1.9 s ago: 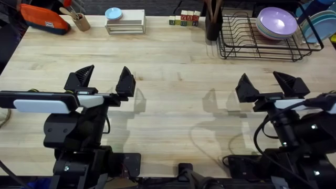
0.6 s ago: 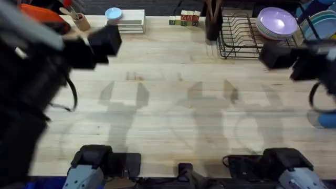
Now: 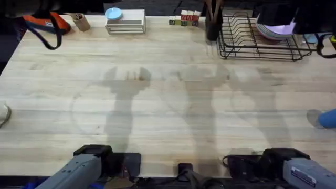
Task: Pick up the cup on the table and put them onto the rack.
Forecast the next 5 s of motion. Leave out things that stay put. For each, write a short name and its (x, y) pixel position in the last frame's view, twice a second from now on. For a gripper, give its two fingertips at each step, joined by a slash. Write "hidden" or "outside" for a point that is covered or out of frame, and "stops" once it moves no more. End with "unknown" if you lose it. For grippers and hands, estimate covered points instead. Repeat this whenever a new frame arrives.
right gripper: (261, 7)/(303, 6) (281, 15)/(318, 12) (307, 43)/(333, 41) outside outside outside outside outside (329, 96)/(335, 114) (328, 98)/(335, 117) (327, 101)/(335, 119)

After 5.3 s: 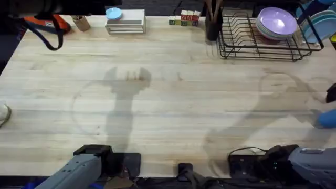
blue plastic cup: (330, 119) (330, 104) (329, 79) (319, 27) (283, 8) (253, 21) (240, 33) (237, 36) (235, 37) stops
right gripper: (327, 102)/(335, 121) (331, 92)/(335, 107) (332, 68)/(335, 82) (328, 22)/(335, 34) outside (243, 15)/(256, 17) (229, 26)/(242, 29) (226, 31)/(238, 32) (223, 31)/(243, 30) (222, 28)/(244, 26) outside

